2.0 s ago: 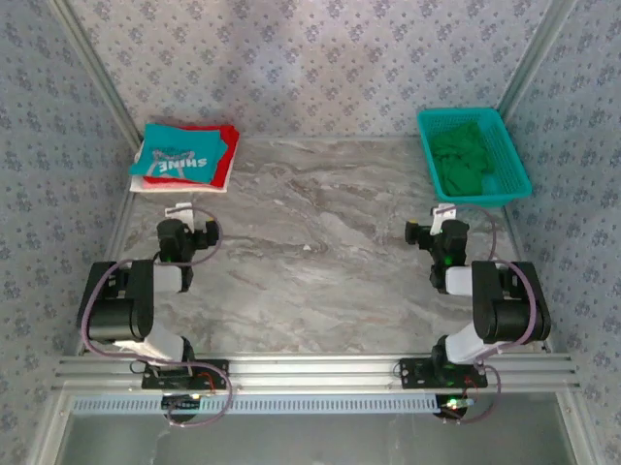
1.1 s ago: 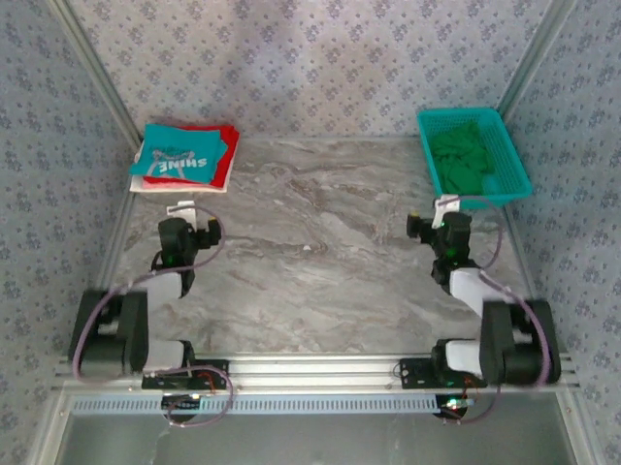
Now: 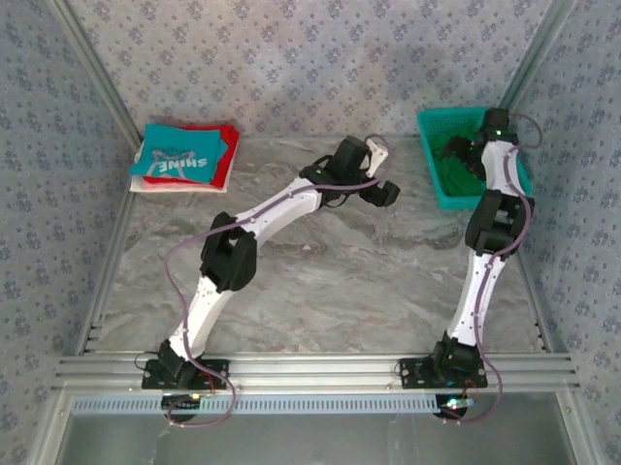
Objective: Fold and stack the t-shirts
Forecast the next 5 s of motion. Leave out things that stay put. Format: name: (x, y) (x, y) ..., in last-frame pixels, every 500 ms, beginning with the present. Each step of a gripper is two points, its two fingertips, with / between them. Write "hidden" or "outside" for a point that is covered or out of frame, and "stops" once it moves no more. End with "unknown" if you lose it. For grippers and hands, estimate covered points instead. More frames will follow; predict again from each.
green t-shirt: (461, 159) (461, 159) (462, 145) (439, 137) (322, 193) (297, 246) (290, 260) (290, 257) (291, 254) (291, 250) (285, 231)
robot's left gripper: (368, 175)/(394, 190) (373, 184)/(398, 198) (350, 136)/(381, 153) (284, 137)/(318, 155) (218, 170)/(256, 176) (220, 250)/(252, 246) (207, 269)/(234, 259) (214, 254)/(236, 244) (226, 238)/(226, 238) (214, 217)/(214, 217) (187, 192)/(187, 192)
robot's right gripper: (447, 155)/(472, 171) (449, 162)/(452, 164) (482, 101)/(482, 102) (447, 59)/(448, 60) (377, 120)/(402, 130) (354, 208)/(380, 212) (344, 248)/(367, 249) (339, 241)/(353, 241) (346, 241)/(348, 241) (360, 223)/(361, 223) (383, 200)/(384, 200)

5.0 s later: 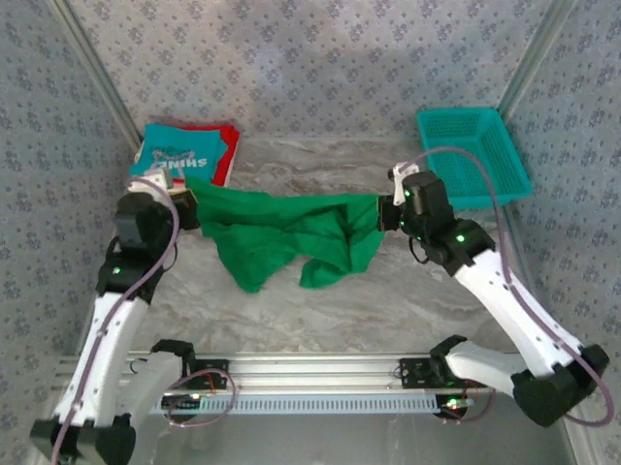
green t-shirt: (285, 231) (291, 248) (293, 239) (332, 259) (340, 264) (340, 264) (331, 259) (322, 255) (318, 253) (320, 252) (335, 242)
robot's left gripper: (188, 192)/(188, 192) (156, 193)/(156, 193) (167, 116)/(167, 116) (213, 109)/(245, 118) (256, 195)/(276, 198) (283, 213)/(290, 213) (233, 209)/(237, 208) (246, 204)/(252, 202) (245, 236)/(251, 234) stops
robot's right gripper: (383, 200)/(383, 200) (408, 217)/(408, 217) (411, 168)/(412, 167) (390, 137)/(420, 139) (390, 190)/(409, 193) (399, 216)/(405, 217) (399, 213)/(408, 215) (386, 193)/(398, 197) (390, 195)/(398, 198) (404, 188)/(405, 189) (410, 147)/(423, 150)

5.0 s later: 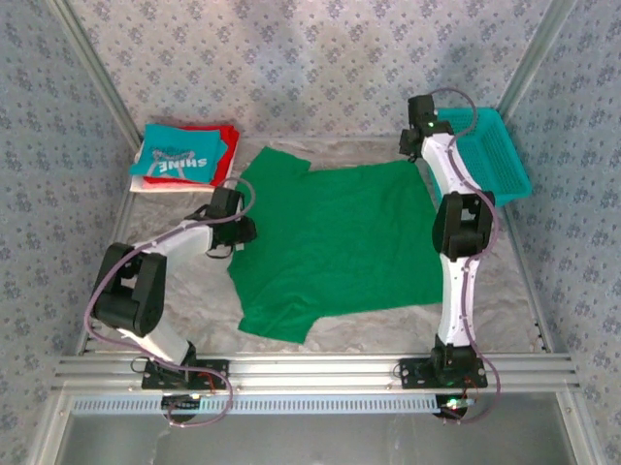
green t-shirt: (335, 242) (335, 242) (327, 233) (323, 227) (322, 225) stops
robot's left gripper: (242, 233)/(251, 231) (249, 212)/(257, 209) (258, 196)/(263, 193) (256, 172)/(263, 169) (218, 193)/(233, 188) (216, 300)/(231, 292) (224, 311)/(237, 305) (232, 310)/(239, 306) (231, 299)/(231, 299) (225, 292)/(225, 292) (225, 289)/(225, 289)
robot's right gripper: (410, 147)/(424, 149) (394, 188)/(395, 188) (405, 208)/(405, 208) (418, 220)/(420, 220) (414, 230)/(426, 235) (394, 254)/(407, 257) (396, 253)/(410, 255) (397, 251)/(412, 254) (415, 267)/(432, 274) (414, 289)/(430, 299) (412, 289)/(424, 297)

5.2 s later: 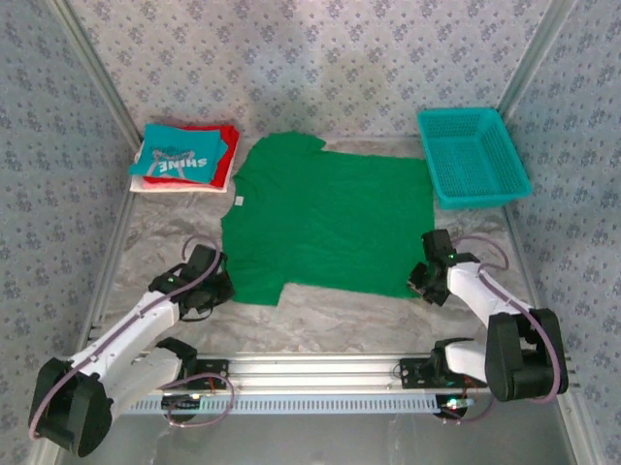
green t-shirt: (321, 222) (322, 223) (325, 225) (327, 224) (329, 216) (330, 209) (330, 205) (330, 205) (328, 206) (323, 211) (319, 217)
robot's left gripper: (225, 291)/(225, 291) (222, 284)/(222, 284) (235, 280)/(235, 280) (224, 260)/(224, 260) (232, 227)/(232, 227) (245, 205)/(245, 205) (251, 167)/(261, 168) (233, 232)/(246, 230) (244, 237)/(253, 236) (232, 250)/(232, 250) (225, 258)/(225, 258)
robot's right gripper: (414, 288)/(421, 294) (419, 288)/(420, 289) (424, 288)/(424, 288) (431, 276)/(431, 277) (433, 258)/(434, 258) (436, 248)/(436, 248) (437, 210)/(444, 215) (417, 239)/(427, 245) (417, 248)/(425, 253) (421, 259)/(428, 264) (427, 264)/(431, 266)

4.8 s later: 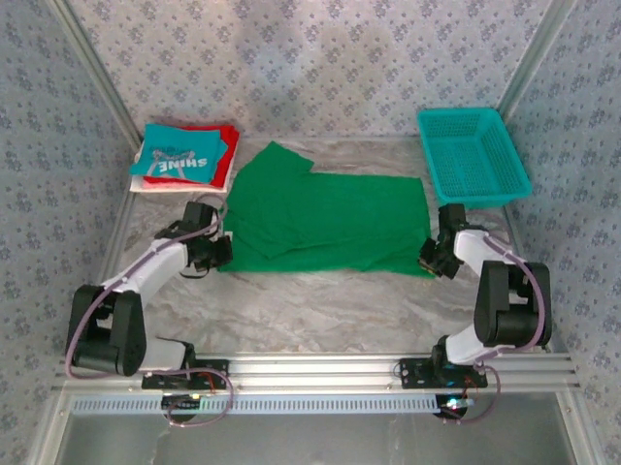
robot's left gripper: (226, 257)/(226, 257) (223, 256)/(229, 254) (239, 239)/(251, 235) (257, 251)/(269, 247) (262, 247)/(263, 246) (260, 259)/(268, 256) (267, 256)/(267, 256) (275, 223)/(275, 223) (265, 215)/(278, 216) (214, 265)/(233, 259) (219, 264)/(227, 260)
robot's right gripper: (425, 266)/(429, 269) (421, 253)/(428, 257) (409, 244)/(416, 248) (406, 244)/(413, 248) (405, 244)/(413, 248) (405, 243)/(413, 247) (405, 244)/(413, 247) (405, 243)/(413, 247) (406, 243)/(415, 247) (415, 256)/(430, 265) (422, 269)/(433, 276)

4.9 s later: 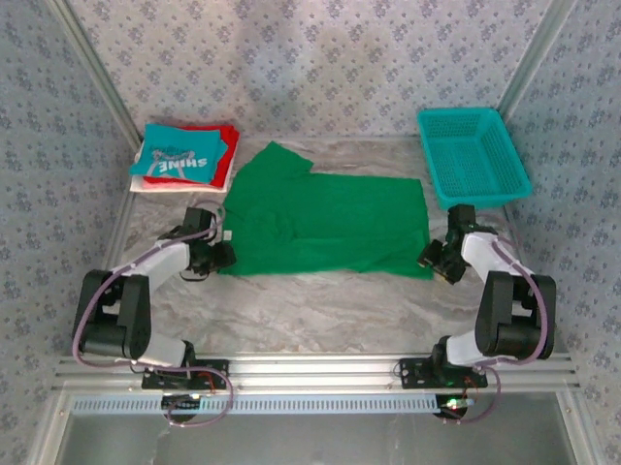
green t-shirt: (318, 218) (318, 224) (317, 230) (316, 235) (314, 236) (313, 245) (311, 254) (310, 261) stops
robot's left gripper: (216, 265)/(230, 259) (216, 260)/(216, 260) (214, 262)/(215, 261) (206, 288)/(217, 279) (241, 244)/(248, 242) (249, 254)/(256, 252) (242, 277)/(250, 274) (230, 187)/(245, 183) (247, 163)/(261, 160) (246, 180)/(263, 177) (254, 179)/(257, 178)
robot's right gripper: (423, 264)/(440, 275) (431, 269)/(432, 270) (435, 276)/(435, 276) (433, 278)/(442, 286) (403, 248)/(405, 249) (396, 263)/(399, 264) (404, 289)/(408, 291) (398, 236)/(409, 242) (396, 209)/(410, 215) (404, 217)/(418, 223) (403, 217)/(417, 224)

